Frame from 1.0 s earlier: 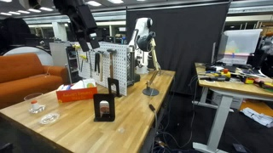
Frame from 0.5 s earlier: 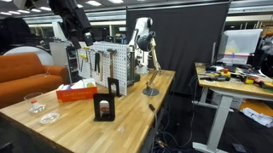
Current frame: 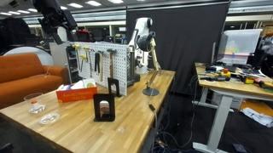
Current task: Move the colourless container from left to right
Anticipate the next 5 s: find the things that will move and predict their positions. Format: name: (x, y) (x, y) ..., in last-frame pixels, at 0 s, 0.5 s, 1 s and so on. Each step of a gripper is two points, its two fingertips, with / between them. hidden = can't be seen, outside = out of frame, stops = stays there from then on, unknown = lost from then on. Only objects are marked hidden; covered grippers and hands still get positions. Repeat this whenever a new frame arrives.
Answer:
gripper: (76, 41)/(62, 44) (70, 45)/(55, 46) (34, 61)/(14, 60) (34, 62)/(14, 60) (31, 70)/(11, 69) (31, 74)/(12, 74) (32, 75)/(12, 74) (41, 81)/(23, 81) (46, 90)/(28, 89) (48, 97)/(32, 97) (51, 99)/(42, 99)

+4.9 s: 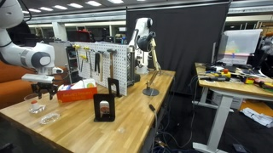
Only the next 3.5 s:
clear colourless container: (35, 103) (36, 101) (37, 99) (53, 92) (72, 95) (65, 107) (62, 115) (61, 116)
small white bottle with orange cap: (35, 105) (36, 103) (36, 102) (52, 95) (70, 98) (62, 109) (63, 115) (65, 117)
gripper: (51, 99)/(41, 98) (47, 100)/(45, 100) (46, 98)/(45, 98) (62, 90)/(61, 90) (77, 95)/(76, 95) (67, 108)/(67, 108) (63, 112)/(63, 112) (63, 113)/(62, 113)

